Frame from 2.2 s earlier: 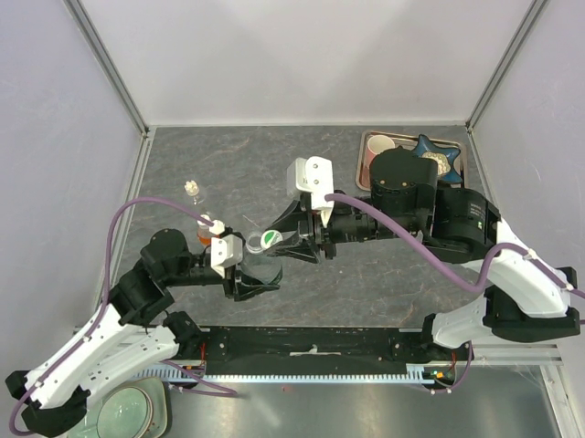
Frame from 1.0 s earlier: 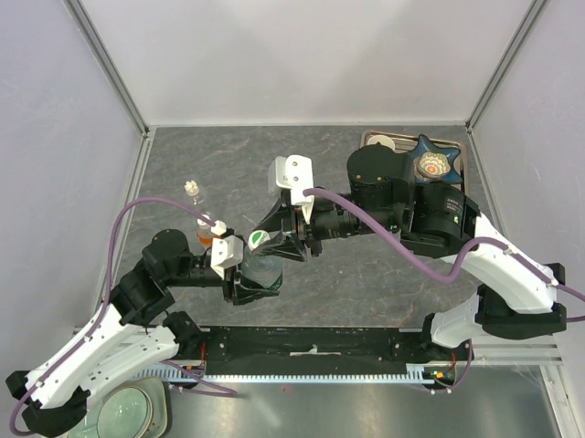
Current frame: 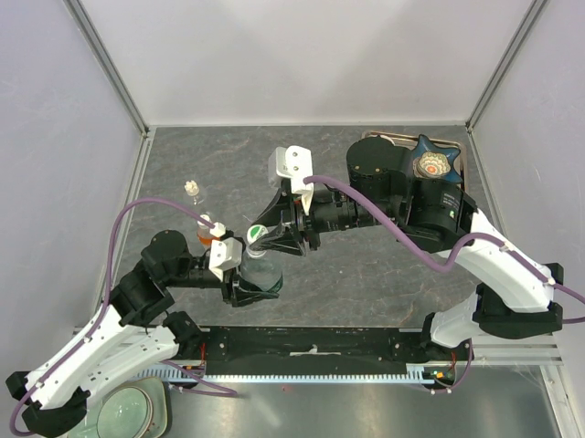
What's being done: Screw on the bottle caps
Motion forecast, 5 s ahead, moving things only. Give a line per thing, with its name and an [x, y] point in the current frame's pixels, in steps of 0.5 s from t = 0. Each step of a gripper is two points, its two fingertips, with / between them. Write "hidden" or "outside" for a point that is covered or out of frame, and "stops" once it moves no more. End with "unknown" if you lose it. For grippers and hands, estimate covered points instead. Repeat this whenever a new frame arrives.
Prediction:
clear bottle with green label: [261, 272] [261, 274] [261, 274] [261, 268] [265, 261] [270, 257] [270, 256] [269, 257] [267, 264] [265, 268] [263, 270]
white and green bottle cap: [258, 235] [258, 240] [254, 241] [253, 233] [263, 224] [268, 216] [264, 218] hidden hidden [292, 196] [284, 199]
robot's left gripper: [279, 273]/[279, 294] [279, 274]/[278, 295] [278, 274]/[278, 295] [276, 267]/[278, 287] [278, 265]/[280, 284] [283, 266]/[285, 283] [283, 270]/[285, 285] [281, 274]/[282, 291] [280, 276]/[281, 292] [280, 282]/[278, 300] [279, 282]/[276, 301]
robot's right gripper: [253, 244]/[253, 227] [253, 250]/[252, 230] [249, 244]/[249, 235] [248, 234]/[248, 229] [258, 224]/[258, 219] [263, 213]/[264, 208] [259, 213]/[260, 208] [245, 238]/[246, 235] [281, 195]/[284, 191] [281, 190]/[283, 187] [279, 190]/[280, 187]

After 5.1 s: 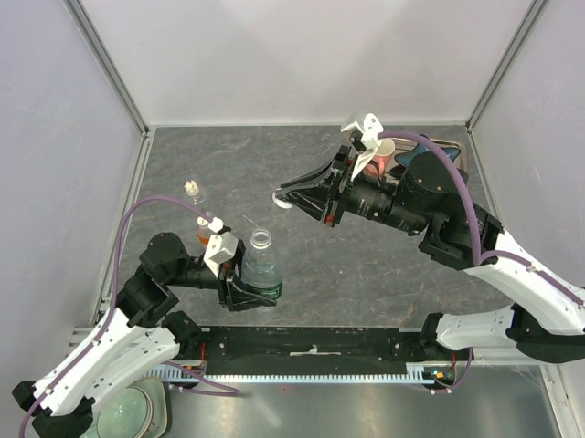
clear bottle with green label: [262, 270] [264, 268] [265, 267] [266, 267] [262, 269] [261, 269] [262, 266] [266, 253] [267, 252] [265, 266] [262, 278]
white and green bottle cap: [282, 199] [277, 206] [269, 218] [262, 222] [259, 236] [259, 240] [259, 238] [264, 216] [265, 215] [262, 235] [258, 251]
robot's left gripper: [279, 282]/[276, 301] [281, 280]/[278, 299] [283, 277]/[281, 295] [283, 277]/[281, 295] [281, 279]/[279, 297] [281, 279]/[280, 296] [282, 276]/[281, 293] [281, 263]/[283, 278] [280, 264]/[282, 279] [280, 277]/[279, 294] [279, 288]/[273, 307]
robot's right gripper: [279, 189]/[281, 187] [273, 199]/[274, 196] [264, 216]/[266, 213] [256, 221]/[257, 217] [252, 239]/[254, 235] [252, 241]/[254, 237] [252, 245]/[254, 239] [247, 290]/[247, 284] [256, 293]/[259, 268] [291, 235]/[301, 181] [247, 249]/[235, 214]

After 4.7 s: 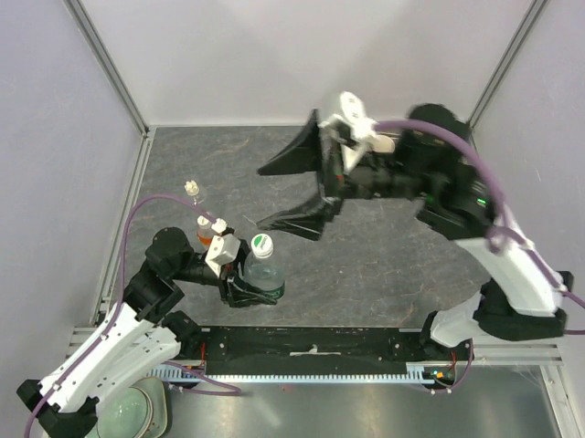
clear bottle with green label: [264, 273] [260, 282] [259, 282] [259, 280] [259, 278] [260, 276] [260, 271] [260, 253] [257, 243] [252, 239] [249, 239]
white and green bottle cap: [261, 245] [254, 256] [251, 257] [252, 253] [252, 248] [252, 244] [255, 238] [258, 220] hidden hidden hidden
robot's left gripper: [281, 282]/[277, 300] [278, 289]/[272, 309] [278, 290]/[271, 309] [278, 289]/[272, 309] [278, 286]/[272, 306] [278, 283]/[273, 302] [277, 278]/[273, 298] [275, 259]/[275, 277] [268, 241]/[273, 257] [259, 231]/[268, 244] [259, 234]/[268, 247]
robot's right gripper: [259, 222]/[259, 173] [255, 261]/[233, 229] [254, 264]/[235, 241] [248, 265]/[233, 247] [246, 263]/[236, 251] [245, 259]/[236, 246] [248, 253]/[240, 239] [246, 233]/[242, 218] [240, 211]/[244, 196] [230, 194]/[244, 186] [237, 200]/[256, 191]

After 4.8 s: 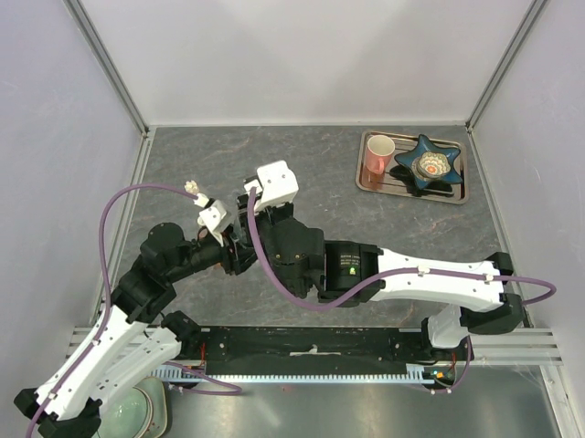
clear bottle with green label: [249, 237] [249, 242] [250, 248] [250, 269] [250, 270] [252, 262] [252, 246] [250, 230] hidden [249, 256] [248, 263]
white and green bottle cap: hidden hidden [232, 216] [231, 236] [230, 238] [234, 226] [241, 208] [241, 188] [230, 193] [230, 227] [228, 233]
robot's left gripper: [258, 234]/[267, 246] [258, 221]/[267, 235] [274, 254]/[274, 272] [274, 274]/[269, 293] [273, 275]/[269, 294] [274, 271]/[270, 291] [270, 247]/[274, 262] [258, 235]/[267, 247] [250, 220]/[260, 231] [273, 266]/[269, 286] [271, 278]/[265, 298]
robot's right gripper: [240, 197]/[256, 191] [237, 215]/[266, 193] [254, 234]/[257, 196] [229, 250]/[215, 223] [227, 246]/[218, 233] [227, 244]/[219, 232] [241, 206]/[244, 194] [233, 190]/[246, 184] [218, 197]/[253, 177] [262, 232]/[254, 184] [234, 244]/[212, 220]

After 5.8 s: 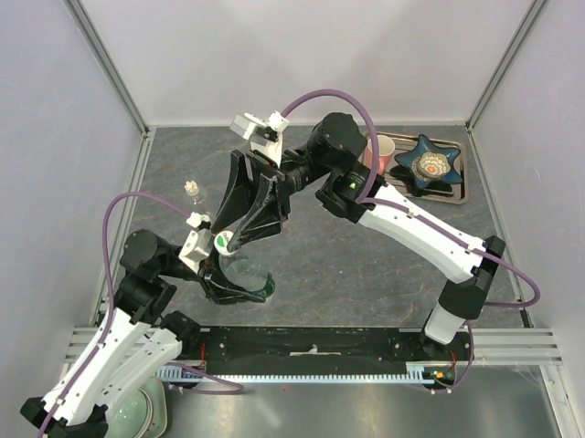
clear bottle with green label: [246, 274] [245, 259] [244, 244] [243, 228] [246, 239] [245, 259] [243, 269] [243, 269] [245, 268] [244, 238] [242, 234]
white and green bottle cap: [225, 242] hidden hidden hidden [231, 213] [227, 227] [223, 238] [223, 238] [226, 237] [228, 205] [225, 201]
robot's left gripper: [271, 278]/[265, 297] [272, 272]/[267, 291] [260, 235]/[267, 250] [248, 231]/[258, 242] [254, 225]/[263, 238] [269, 269]/[265, 289] [268, 274]/[263, 294] [268, 274]/[263, 294] [269, 272]/[265, 291] [263, 243]/[268, 258] [261, 238]/[267, 253]
robot's right gripper: [226, 245]/[212, 230] [226, 243]/[217, 232] [223, 215]/[224, 202] [233, 191]/[246, 184] [206, 186]/[243, 160] [245, 208]/[246, 162] [225, 245]/[209, 215] [224, 248]/[212, 228] [224, 241]/[218, 228] [228, 207]/[232, 194] [224, 216]/[231, 199]

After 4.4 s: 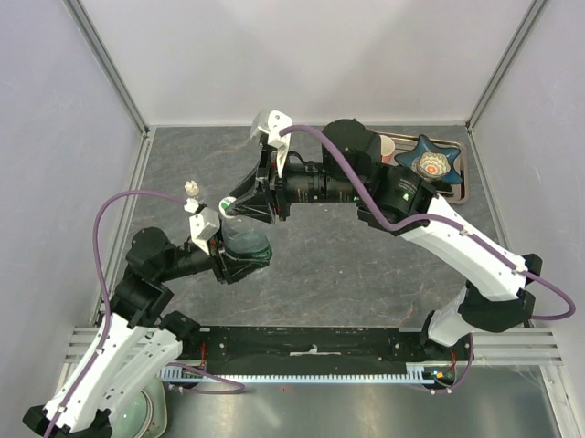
clear bottle with green label: [244, 239] [242, 234] [239, 234] [239, 238] [238, 241] [257, 231] [268, 217] [265, 205] [263, 212] [260, 220] [257, 222]
white and green bottle cap: [229, 206] [226, 201] [218, 203] [221, 206] [216, 210] [239, 203] [257, 191] [260, 176] hidden hidden [247, 198]
robot's left gripper: [264, 245]/[269, 260] [261, 238]/[267, 253] [261, 240]/[266, 255] [262, 243]/[267, 259] [262, 248]/[266, 264] [239, 230]/[255, 265] [213, 214]/[239, 244] [203, 209]/[233, 233] [201, 208]/[231, 231] stops
robot's right gripper: [227, 208]/[231, 196] [226, 217]/[233, 199] [219, 218]/[224, 201] [219, 226]/[225, 203] [210, 221]/[213, 208] [231, 214]/[236, 201] [252, 194]/[260, 186] [254, 183]/[263, 178] [247, 191]/[256, 186] [241, 201]/[262, 188] [239, 206]/[264, 189]

